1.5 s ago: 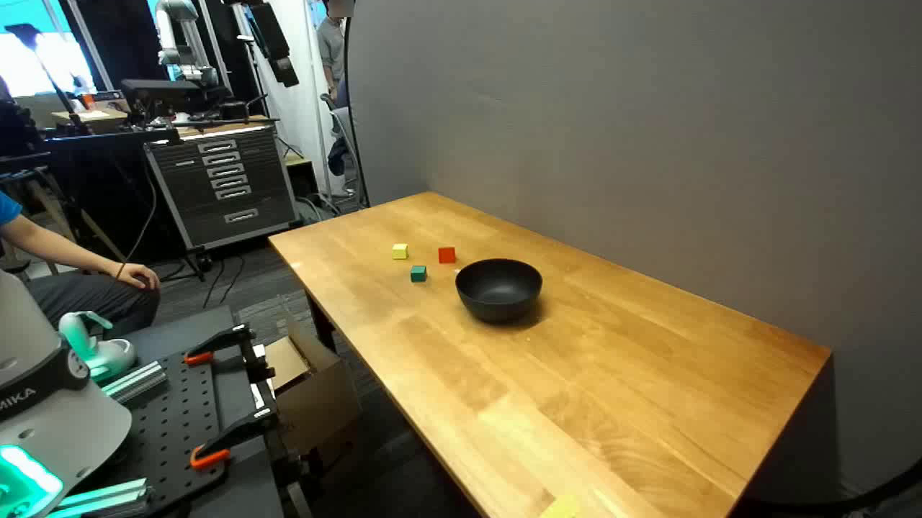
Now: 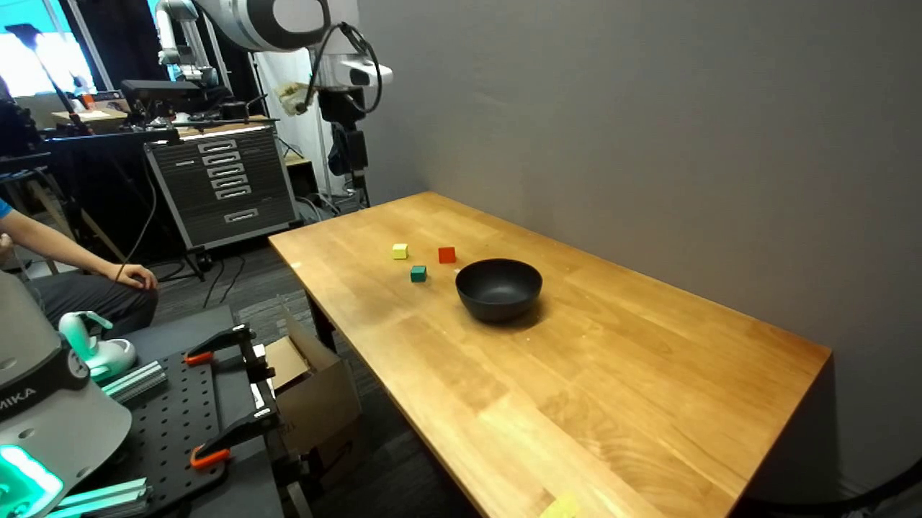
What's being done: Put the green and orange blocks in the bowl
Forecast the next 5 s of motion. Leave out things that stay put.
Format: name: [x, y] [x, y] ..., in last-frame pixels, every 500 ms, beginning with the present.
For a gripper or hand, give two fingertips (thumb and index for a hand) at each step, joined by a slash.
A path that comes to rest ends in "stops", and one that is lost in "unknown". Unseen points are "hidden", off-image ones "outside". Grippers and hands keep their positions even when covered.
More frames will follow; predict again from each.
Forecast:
green block: [418, 273] [418, 273] [418, 273] [418, 273] [418, 273] [425, 254] [433, 231] [445, 214] [475, 235] [508, 290] [503, 292]
white VR controller: hidden [9, 243] [16, 248] [40, 257] [52, 255] [37, 251] [18, 248] [9, 248] [34, 252] [47, 222] [66, 220]
human hand on the left: [3, 242]/[12, 246] [16, 244]/[37, 242] [25, 251]/[50, 249] [43, 258]/[71, 258] [56, 254]/[82, 254] [42, 253]/[67, 253] [24, 253]/[47, 252] [16, 255]/[40, 254] [41, 251]/[71, 252] [56, 222]/[81, 221] [73, 219]/[95, 219]
gripper: [361, 187]/[349, 174] [379, 233]/[366, 218] [400, 250]/[387, 235] [411, 267]/[400, 253] [420, 279]/[410, 265] [425, 281]/[419, 274] [428, 266]/[425, 263] [449, 212]/[446, 215] [480, 228]/[475, 227] [464, 231]/[453, 222] [435, 236]/[424, 223]

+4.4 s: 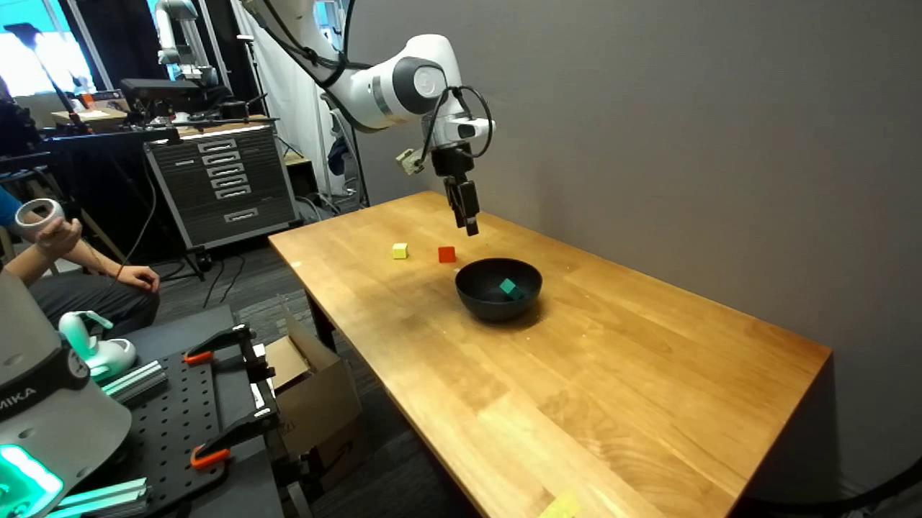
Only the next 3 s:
orange block: [447, 255] [447, 255] [447, 255] [447, 255] [447, 259] [465, 227] [495, 285]
white VR controller: [43, 223] [63, 219] [78, 223] [82, 224] [27, 232] [6, 248] hidden
human hand on the left: [52, 223]/[78, 222] [70, 218]/[92, 218] [84, 223]/[107, 223] [86, 224]/[111, 224] [35, 230]/[60, 235] [10, 259]/[29, 259] outside
gripper: [474, 234]/[464, 228] [437, 233]/[426, 219] [438, 250]/[425, 238] [457, 258]/[443, 250] [455, 260]/[449, 257] [474, 230]/[470, 231] [483, 223]/[478, 223]

